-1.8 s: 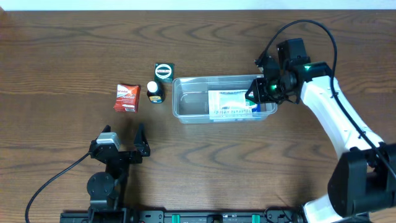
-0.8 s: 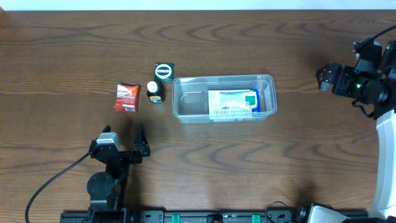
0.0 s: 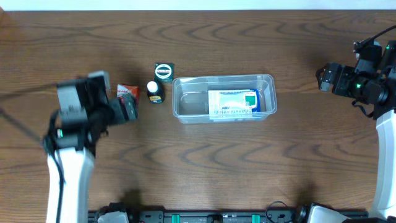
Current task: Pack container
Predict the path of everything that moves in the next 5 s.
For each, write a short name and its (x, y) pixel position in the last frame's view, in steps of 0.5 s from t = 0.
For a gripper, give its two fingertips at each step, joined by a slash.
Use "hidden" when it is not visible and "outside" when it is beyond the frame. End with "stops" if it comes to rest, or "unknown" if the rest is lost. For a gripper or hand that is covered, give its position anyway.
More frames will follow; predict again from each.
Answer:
red medicine box: (127, 98) (127, 98) (127, 98) (127, 98) (122, 89) (118, 79) (136, 80) (168, 88) (201, 95) hidden hidden
robot's left gripper: (105, 105)/(136, 101) (108, 99)/(137, 97) (112, 99)/(139, 98) (114, 98)/(139, 98) (118, 98)/(135, 98) (111, 85)/(128, 82) (145, 77)/(160, 74) (195, 94)/(211, 96) (202, 98)/(219, 99) (194, 94)/(211, 94) (192, 103)/(208, 102)

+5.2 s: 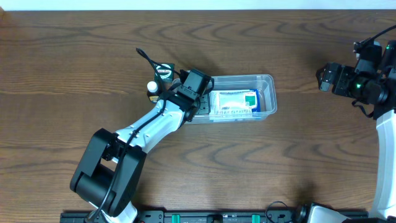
white and blue packet: (234, 103) (235, 102) (236, 102) (238, 102) (239, 102) (241, 102) (243, 102) stops
robot's left gripper: (191, 102)/(207, 102) (190, 97)/(209, 96) (191, 98)/(210, 97) (195, 98)/(213, 97) (195, 96)/(214, 95) (195, 98)/(213, 97) (200, 98)/(211, 98) (199, 98)/(214, 98) (207, 84)/(226, 87) (163, 65)/(190, 66) (133, 49)/(163, 49)

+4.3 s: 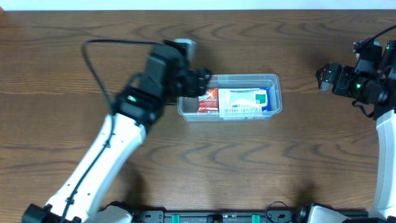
green box with white ring: hidden (164, 72) (164, 72) (164, 72) (164, 72) (164, 72) (162, 68) (157, 66) (180, 77) (207, 90) (211, 94)
robot's left gripper: (192, 71)/(213, 74) (131, 42)/(161, 41) (139, 60)/(167, 61) (145, 65)/(171, 68) (151, 70)/(176, 74) (156, 72)/(172, 75) (154, 73)/(171, 76) (146, 54)/(166, 55) (169, 75)/(189, 76) (200, 90)/(219, 93) (205, 95)/(223, 97)

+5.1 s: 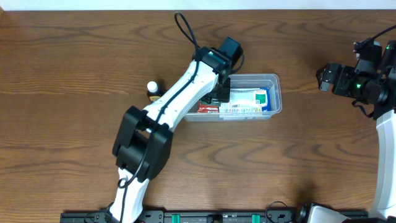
robot's left gripper: (205, 97)/(222, 98) (201, 97)/(220, 98) (201, 97)/(224, 99) (198, 101)/(226, 103) (187, 78)/(218, 79) (140, 71)/(170, 66) (139, 86)/(168, 82) (141, 92)/(167, 89) (149, 92)/(159, 91) stops

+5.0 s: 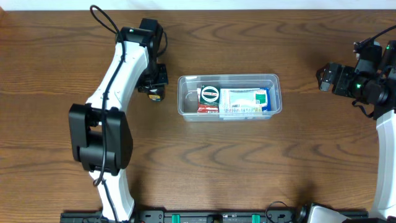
dark bottle with white cap: (155, 90) hidden hidden (189, 95) (191, 98) stops
robot's left gripper: (151, 90)/(159, 89) (166, 82)/(174, 83) (174, 81)/(181, 85) (182, 88)/(187, 93) (185, 91)/(191, 96) (185, 91)/(195, 100) (188, 90)/(198, 99) (184, 90)/(199, 99) (159, 77)/(194, 90) (155, 92)/(191, 101) (155, 99)/(188, 107)

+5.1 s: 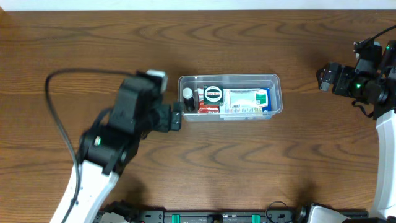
robot's left gripper: (150, 99)/(183, 106) (126, 118)/(157, 121) (117, 120)/(148, 123) (113, 125)/(144, 126) (110, 125)/(142, 126) stops
robot's right gripper: (318, 72)/(349, 79) (318, 72)/(349, 79) (318, 72)/(349, 79) (318, 72)/(349, 79) (318, 72)/(349, 79) (318, 72)/(349, 79) (317, 72)/(348, 79) (282, 97)/(317, 87) (281, 127)/(317, 113) (278, 128)/(313, 115) (273, 130)/(306, 117)

